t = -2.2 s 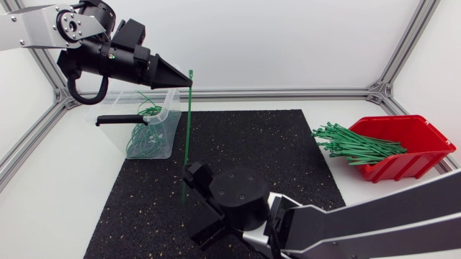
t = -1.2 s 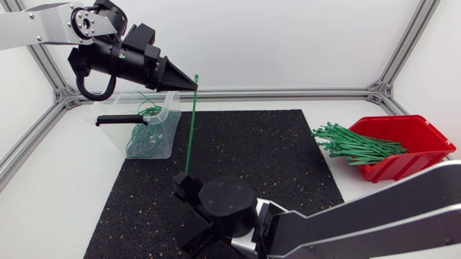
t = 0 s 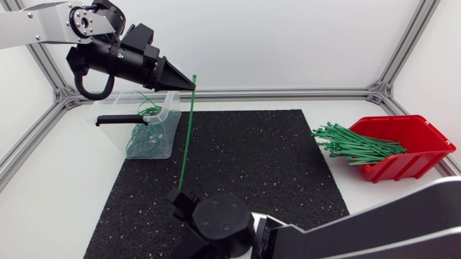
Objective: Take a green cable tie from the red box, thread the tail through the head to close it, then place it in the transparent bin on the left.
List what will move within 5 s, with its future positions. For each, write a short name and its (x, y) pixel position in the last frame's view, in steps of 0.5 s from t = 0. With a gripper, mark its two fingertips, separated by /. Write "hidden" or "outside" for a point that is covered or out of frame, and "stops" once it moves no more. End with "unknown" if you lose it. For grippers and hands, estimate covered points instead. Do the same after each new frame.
green cable tie: (187, 142) (187, 142) (189, 145) (187, 144) (186, 145) (185, 146) (185, 144) (186, 141) (182, 142) (184, 147) (184, 150)
robot's right gripper: (175, 199)/(171, 196) (173, 196)/(170, 194) (173, 195)/(172, 195) (177, 195)/(168, 188) (173, 194)/(167, 189) (170, 196)/(166, 193) (171, 197)/(167, 193) (178, 194)/(169, 187) (172, 194)/(165, 189) (167, 192)/(164, 190) (159, 186)/(157, 184)

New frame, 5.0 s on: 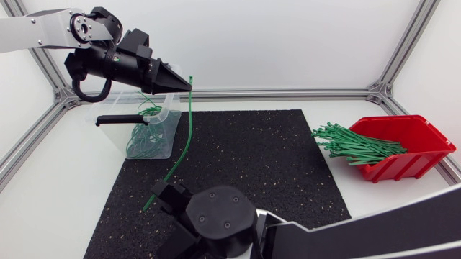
green cable tie: (184, 150) (181, 149) (186, 148) (192, 146) (200, 149) (204, 153) (206, 156) (205, 160) (202, 165) (203, 168) (208, 155)
robot's left gripper: (192, 90)/(192, 90) (193, 91)/(193, 91) (189, 93)/(189, 93) (186, 99)/(186, 99) (191, 107)/(191, 107) (194, 111)/(194, 111) (194, 118)/(194, 118) (195, 121)/(195, 121) (191, 125)/(191, 125) (191, 138)/(191, 139) (193, 134)/(193, 134)
robot's right gripper: (159, 186)/(157, 184) (155, 183)/(154, 182) (177, 188)/(177, 188) (186, 190)/(186, 190) (194, 183)/(194, 183) (205, 183)/(205, 183) (205, 188)/(205, 188) (200, 190)/(200, 190) (193, 196)/(193, 196) (200, 188)/(200, 188) (203, 162)/(203, 162)

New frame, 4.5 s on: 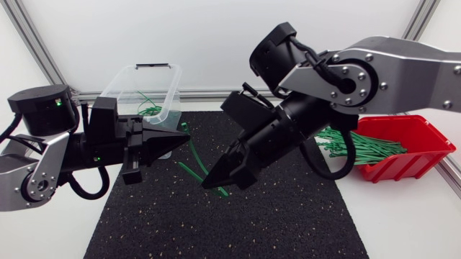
green cable tie: (203, 168) (208, 155) (209, 149) (206, 151) (204, 154) (203, 154) (203, 155) (202, 155) (202, 150) (202, 147) (203, 145)
robot's left gripper: (191, 138)/(191, 139) (193, 134)/(193, 134) (194, 133)/(194, 133) (196, 128)/(196, 128) (196, 134)/(196, 134) (197, 137)/(197, 137) (201, 138)/(201, 138) (203, 138)/(203, 138) (205, 134)/(205, 134) (202, 129)/(202, 129) (202, 127)/(202, 127)
robot's right gripper: (200, 188)/(200, 188) (203, 162)/(203, 162) (198, 141)/(198, 141) (191, 152)/(191, 152) (186, 133)/(186, 133) (190, 157)/(190, 157) (191, 140)/(191, 140) (185, 130)/(185, 130) (183, 121)/(183, 121) (187, 120)/(187, 120) (186, 119)/(186, 119)

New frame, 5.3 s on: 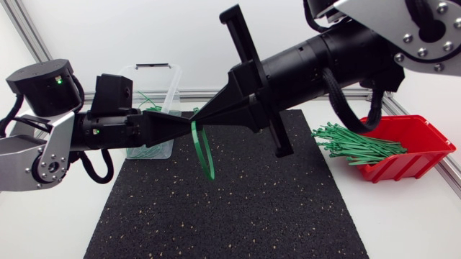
robot's right gripper: (186, 121)/(186, 121) (186, 120)/(186, 120) (186, 119)/(186, 119) (187, 120)/(187, 120) (186, 119)/(186, 119) (185, 118)/(185, 118) (184, 122)/(184, 122) (188, 117)/(188, 117) (197, 110)/(197, 110) stops

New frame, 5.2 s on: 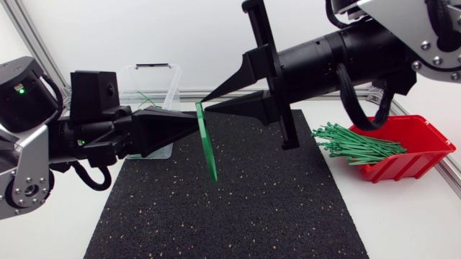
green cable tie: (206, 140) (206, 141) (206, 141) (206, 142) (205, 142) (201, 139) (199, 137) (196, 146) (193, 129) (147, 78) (128, 63)
robot's left gripper: (207, 124)/(207, 124) (206, 123)/(206, 123) (206, 124)/(206, 124) (206, 124)/(206, 124) (206, 124)/(206, 124) (202, 123)/(202, 123) (202, 130)/(202, 130) (200, 132)/(200, 132) (192, 121)/(192, 121) (139, 72)/(139, 72) (116, 51)/(116, 51)
robot's right gripper: (198, 100)/(202, 109) (205, 89)/(211, 107) (203, 82)/(209, 100) (194, 92)/(197, 101) (190, 99)/(191, 102) (190, 104)/(190, 104) (189, 119)/(189, 119) (188, 111)/(195, 122) (219, 81)/(240, 105) (269, 76)/(294, 86) (297, 55)/(328, 58)

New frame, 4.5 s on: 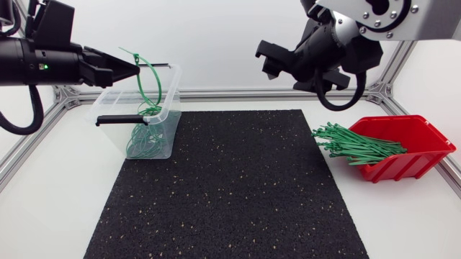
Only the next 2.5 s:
green cable tie: (147, 78) (128, 63) (134, 83) (146, 113) (148, 119) (148, 119)
robot's left gripper: (139, 72)/(139, 72) (116, 51)/(116, 51) (114, 55)/(133, 64) (87, 46)/(123, 60) (60, 58)/(105, 72) (34, 86)/(85, 93)
robot's right gripper: (269, 76)/(294, 86) (297, 55)/(328, 58) (339, 42)/(375, 43) (382, 44)/(421, 47) (413, 62)/(454, 67) (407, 97)/(447, 100)

